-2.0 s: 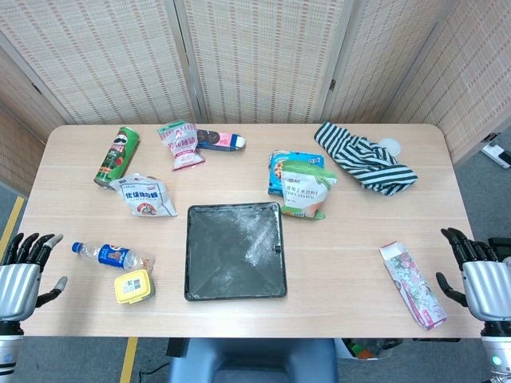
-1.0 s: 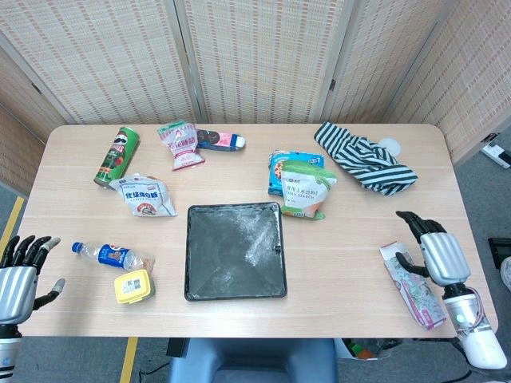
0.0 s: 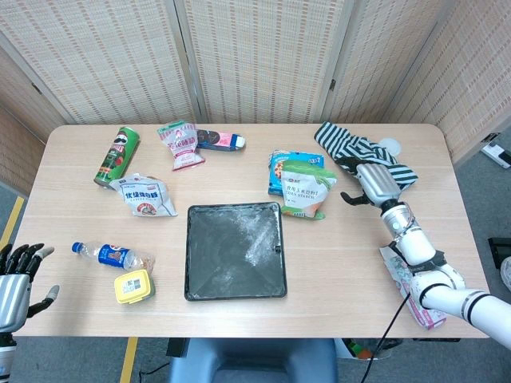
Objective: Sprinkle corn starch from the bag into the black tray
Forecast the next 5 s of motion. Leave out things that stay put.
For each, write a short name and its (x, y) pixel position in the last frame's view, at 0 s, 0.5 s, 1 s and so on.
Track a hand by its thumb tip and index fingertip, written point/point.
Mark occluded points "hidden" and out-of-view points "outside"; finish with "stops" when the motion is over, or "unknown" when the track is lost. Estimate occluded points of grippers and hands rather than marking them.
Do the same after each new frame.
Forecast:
green and white corn starch bag: (306, 190) (306, 190) (303, 191) (298, 200) (295, 211) (287, 222) (280, 227) stops
left robot hand: (57, 286)/(53, 249) (59, 287)/(55, 251) (57, 289)/(54, 253) (57, 289)/(54, 253) (57, 291)/(54, 255) (57, 293)/(53, 258) (56, 294)/(53, 260) (57, 293)/(55, 259) (59, 293)/(57, 258) stops
right robot hand: (342, 193)/(336, 161) (332, 195)/(330, 164) (317, 197)/(324, 170) (308, 203)/(314, 184) (302, 212)/(305, 197) (291, 228)/(290, 213) (283, 245)/(278, 222) (295, 245)/(291, 215) (304, 243)/(296, 204) (300, 246)/(286, 201) (294, 247)/(277, 207)

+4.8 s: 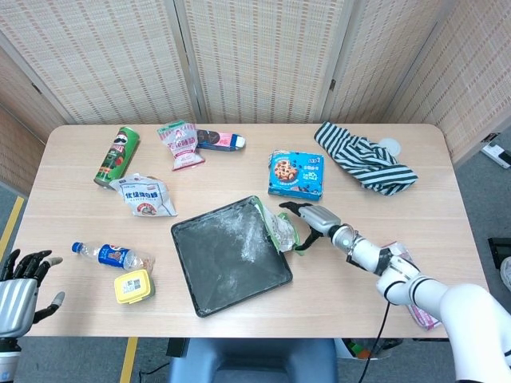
green and white corn starch bag: (279, 229) (277, 226) (278, 224) (273, 217) (267, 213) (259, 222) (250, 229) (246, 228) (243, 226) (242, 223) (242, 220)
right robot hand: (295, 248)/(279, 205) (291, 244)/(272, 210) (291, 242)/(276, 211) (289, 232)/(283, 207) (284, 229)/(281, 206) (281, 233)/(274, 211) (277, 232)/(264, 211) (272, 227)/(256, 210) (268, 224)/(251, 211) (265, 221)/(247, 211) (262, 220)/(244, 211)

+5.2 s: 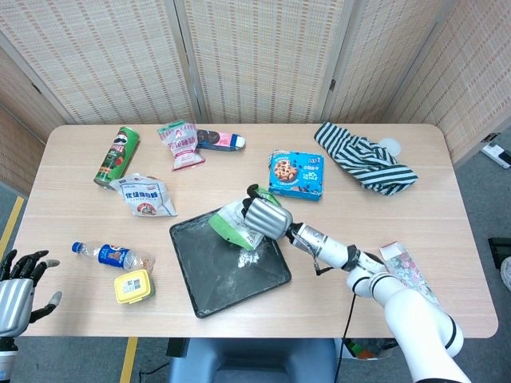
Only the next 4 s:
green and white corn starch bag: (242, 219) (241, 222) (257, 214) (279, 211) (277, 228) (287, 236) (292, 235) (282, 240) (279, 242)
left robot hand: (60, 293)/(59, 263) (61, 292)/(61, 262) (66, 290)/(65, 260) (69, 290)/(69, 259) (69, 291)/(69, 260) (71, 290)/(71, 259) (73, 289)/(73, 258) stops
right robot hand: (261, 219)/(244, 211) (268, 222)/(249, 205) (279, 225)/(272, 202) (288, 229)/(291, 206) (288, 246)/(288, 221) (295, 253)/(293, 227) (298, 253)/(298, 227) (297, 255)/(289, 229) (303, 253)/(291, 216)

